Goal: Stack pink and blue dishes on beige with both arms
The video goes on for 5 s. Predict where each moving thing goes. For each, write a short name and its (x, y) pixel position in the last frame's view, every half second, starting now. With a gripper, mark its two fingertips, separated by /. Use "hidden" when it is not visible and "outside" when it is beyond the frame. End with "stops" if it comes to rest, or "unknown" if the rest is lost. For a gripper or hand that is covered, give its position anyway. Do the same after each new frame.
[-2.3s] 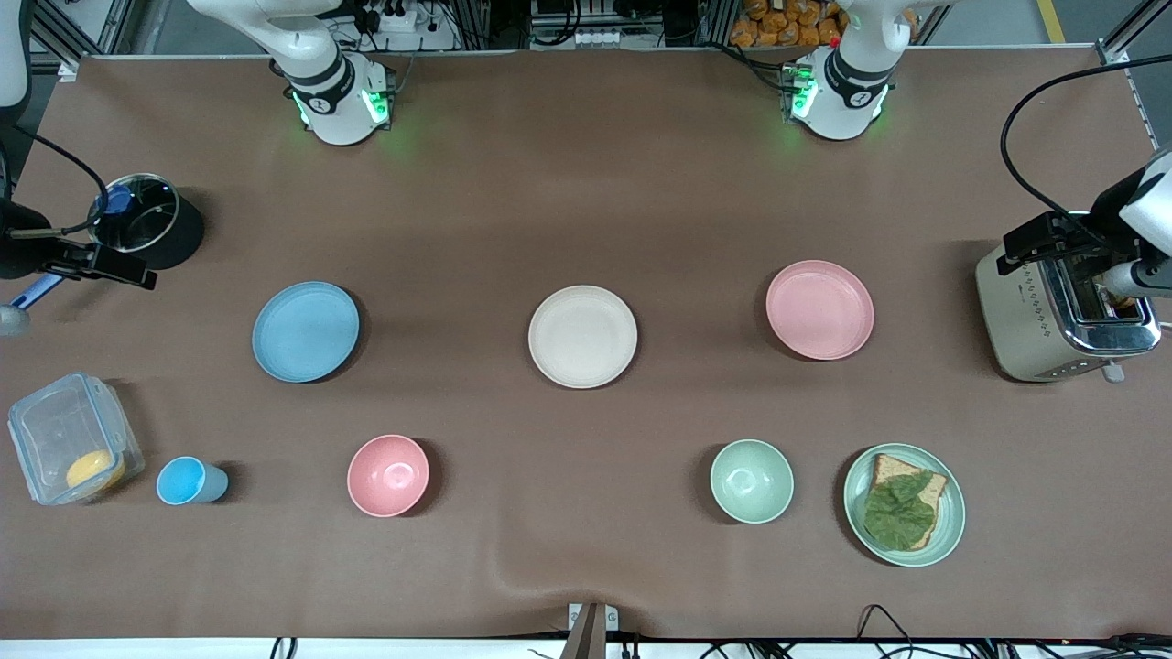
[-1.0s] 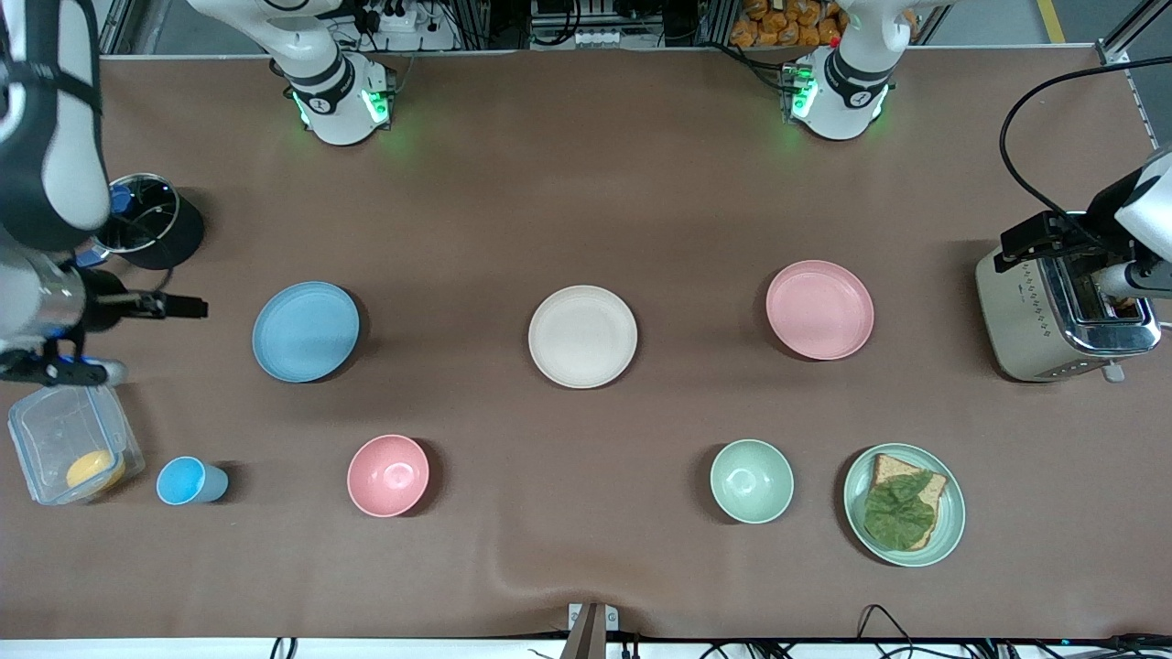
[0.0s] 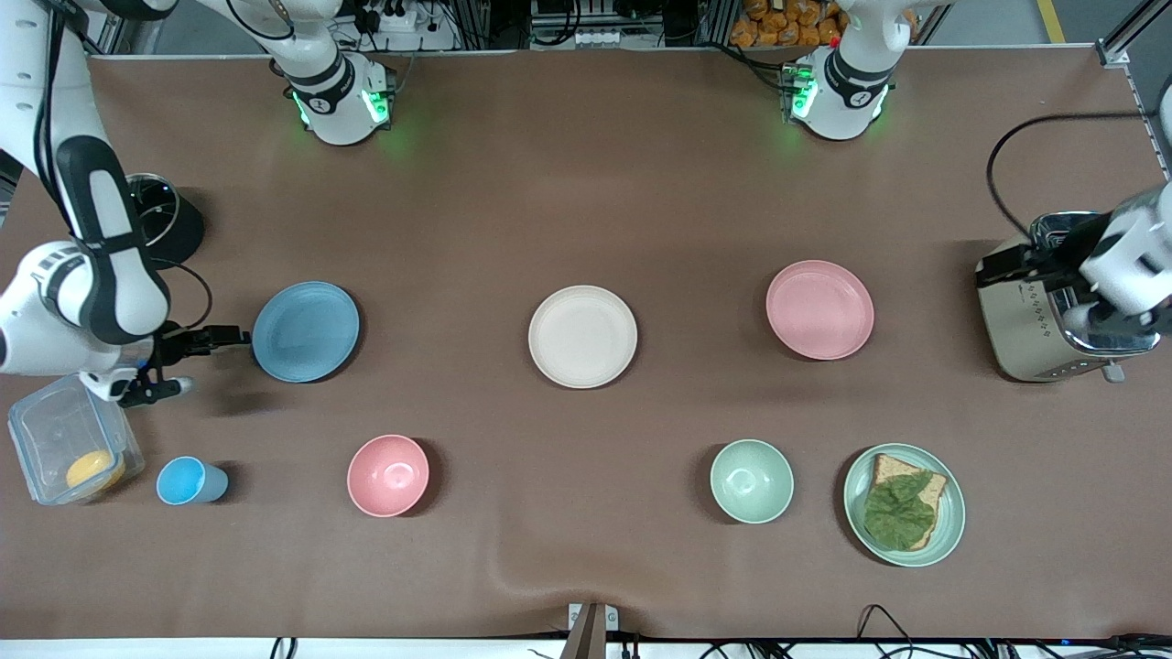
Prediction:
blue plate: (306, 331) (306, 331) (312, 330) (315, 332) (315, 333) (315, 333) (315, 333) (316, 333) (317, 333) (392, 331) (513, 336)
pink plate: (819, 309) (819, 309) (819, 309) (819, 309) (817, 312) (793, 319) (754, 326) (671, 329) (587, 331) stops
robot's left gripper: (979, 282)/(1042, 286) (915, 324)/(968, 326) (869, 336)/(915, 339) (849, 322)/(884, 327) (856, 321)/(868, 323) (863, 323)/(865, 323) (800, 330)/(802, 331) (660, 338)/(663, 338) (631, 326)/(638, 327) (642, 354)/(683, 362) (800, 383)/(861, 393)
robot's right gripper: (208, 348)/(246, 338) (242, 352)/(273, 340) (263, 344)/(267, 342) (263, 339)/(264, 339) (263, 341)/(264, 341) (263, 341)/(264, 341) (263, 341)/(264, 341) (263, 341)/(263, 341) (265, 340)/(266, 340) (329, 335)/(330, 335) (455, 334)/(457, 333)

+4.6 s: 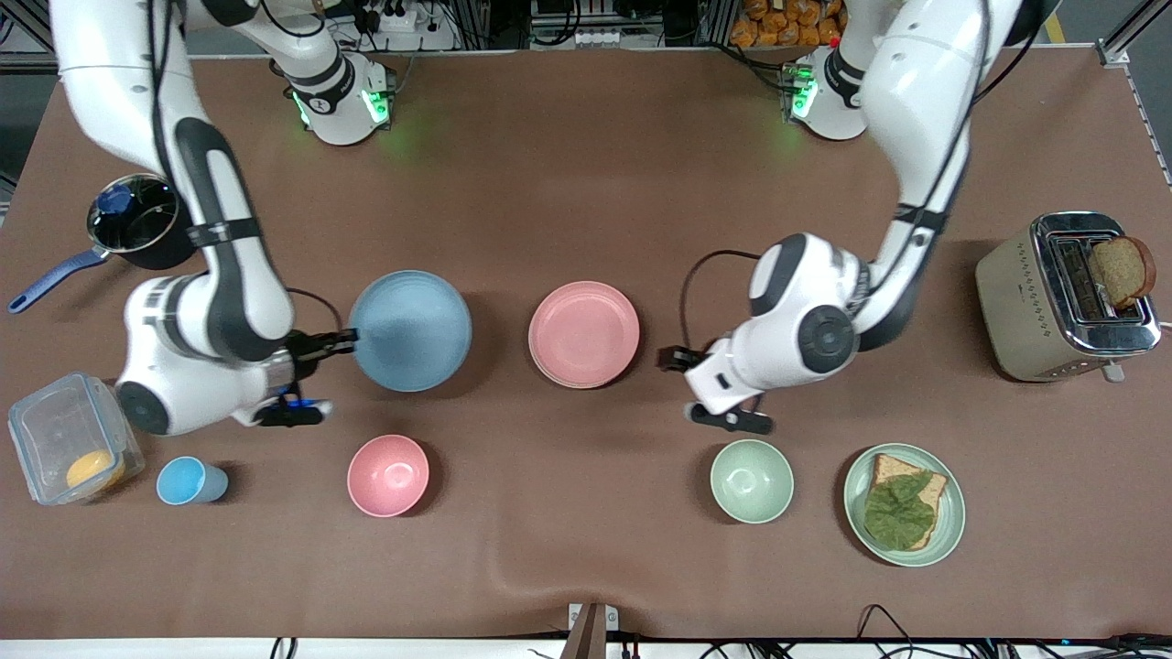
blue plate: (408, 331) (536, 337) (563, 334) (582, 331) stops
robot's left gripper: (665, 366)/(713, 376) (831, 381)/(895, 392) (974, 309)/(1049, 315) (993, 277)/(1064, 281) (993, 274)/(1066, 280) (990, 272)/(1063, 278) stops
robot's right gripper: (353, 333)/(354, 333) (475, 334)/(477, 334) (522, 317)/(525, 317) (506, 333)/(542, 332) (381, 364)/(429, 366) (222, 367)/(278, 365) (79, 311)/(152, 310) (72, 260)/(145, 261) (82, 262)/(156, 262) stops

